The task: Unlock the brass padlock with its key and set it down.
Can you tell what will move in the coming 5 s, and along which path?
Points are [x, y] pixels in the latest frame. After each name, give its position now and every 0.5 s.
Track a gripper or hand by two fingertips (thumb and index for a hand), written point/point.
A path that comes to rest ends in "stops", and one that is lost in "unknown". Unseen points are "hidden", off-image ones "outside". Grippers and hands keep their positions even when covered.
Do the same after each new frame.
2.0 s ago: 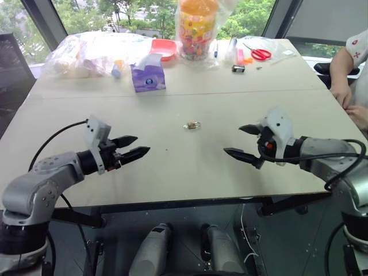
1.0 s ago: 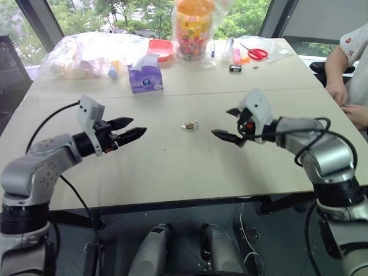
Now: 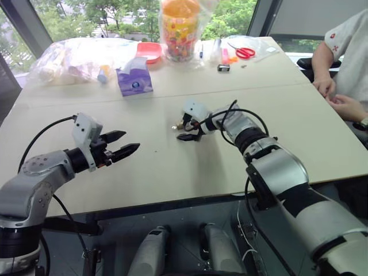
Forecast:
brass padlock: [182, 125] [173, 134] [173, 134] [172, 135] [171, 104] [171, 96] stops
small silver key: [174, 128] [164, 132] [164, 132] [164, 134] [161, 103] [160, 95] [162, 90] [162, 93] stops
left gripper: [127, 132]/[140, 144] [126, 136]/[140, 147] [127, 134]/[141, 145] [126, 137]/[140, 148] [133, 107]/[146, 114] [148, 88]/[156, 92] [163, 86]/[164, 89] [164, 97]/[165, 99] [159, 101]/[162, 106] [159, 94]/[162, 101] [164, 91]/[166, 93]
right gripper: [183, 120]/[177, 137] [176, 131]/[172, 138] [176, 128]/[169, 142] [170, 131]/[164, 139] [166, 98]/[164, 108] [165, 89]/[164, 101] [167, 84]/[166, 96] [167, 87]/[166, 99] stops
hand on the right: [336, 97]/[327, 99] [336, 93]/[324, 96] [339, 93]/[325, 95] [340, 93]/[326, 95] [341, 94]/[328, 95] [340, 93]/[327, 95] [341, 94]/[328, 95] [342, 94]/[329, 97] [343, 95]/[331, 97] [345, 96]/[332, 97] [346, 97]/[333, 98]

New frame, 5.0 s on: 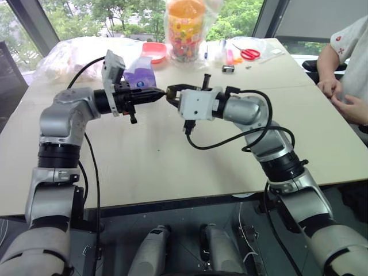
brass padlock: [173, 94] [175, 97] [175, 97] [174, 97] [174, 97] [179, 96] [186, 95] [186, 99] [185, 101] [189, 113] [195, 131]
small silver key: [163, 94] [165, 96] [164, 97] [163, 96] [163, 96] [168, 96] [174, 95] [174, 97] [174, 100] [178, 112] [186, 130]
left gripper: [164, 91]/[166, 93] [167, 95]/[168, 96] [166, 95]/[169, 100] [164, 90]/[170, 101] [171, 93]/[174, 98] [177, 93]/[179, 97] [183, 93]/[185, 97] [184, 95]/[186, 100] [183, 97]/[186, 102] [189, 107]/[188, 112] [199, 121]/[193, 129]
right gripper: [167, 87]/[166, 99] [169, 90]/[168, 102] [169, 91]/[168, 102] [167, 91]/[166, 102] [168, 91]/[167, 102] [179, 87]/[174, 115] [211, 70]/[191, 96] [213, 72]/[192, 97] [221, 80]/[201, 104] [233, 106]/[214, 127] [231, 124]/[214, 145]

